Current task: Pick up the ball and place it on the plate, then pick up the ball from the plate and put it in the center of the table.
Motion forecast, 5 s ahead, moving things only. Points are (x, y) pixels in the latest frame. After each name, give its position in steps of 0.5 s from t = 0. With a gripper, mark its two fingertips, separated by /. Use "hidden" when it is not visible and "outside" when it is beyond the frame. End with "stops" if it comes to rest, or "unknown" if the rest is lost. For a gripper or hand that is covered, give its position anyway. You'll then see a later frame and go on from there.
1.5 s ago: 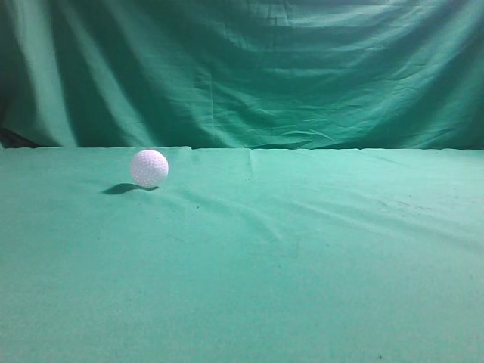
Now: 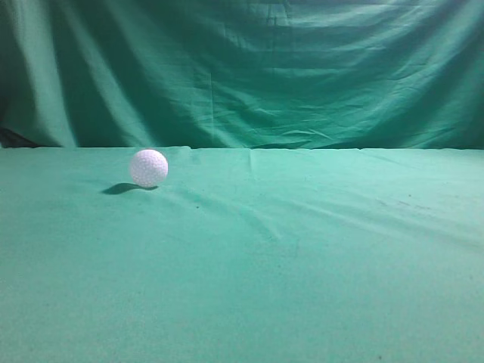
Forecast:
left gripper: outside outside outside (48, 29)/(65, 20) (102, 100)/(133, 98) (115, 140)/(172, 143) (124, 155)/(170, 160) (134, 171)/(168, 178) outside outside outside

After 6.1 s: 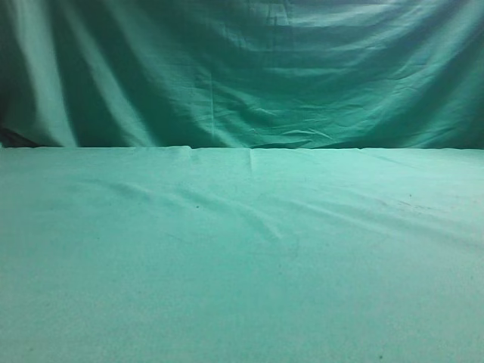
white dimpled ball: hidden hidden hidden hidden hidden (24, 253) (34, 245) (42, 234) (42, 230) stops
right gripper: outside outside outside outside outside outside outside outside (54, 133)/(202, 138) (0, 204)/(148, 190) (2, 251)/(120, 227)

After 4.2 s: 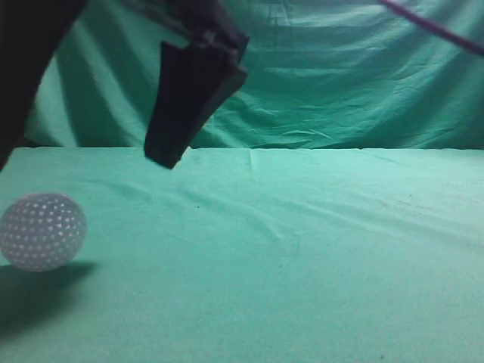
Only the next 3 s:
white dimpled ball: (42, 231) (42, 231) (48, 230) (67, 221) (104, 201) (140, 180) (168, 165)
right gripper: (0, 168)/(160, 163) (0, 238)/(137, 216) (5, 261)/(104, 237) (26, 260)/(99, 238) (69, 231)/(130, 216) (112, 202)/(160, 193) (144, 181)/(184, 176)

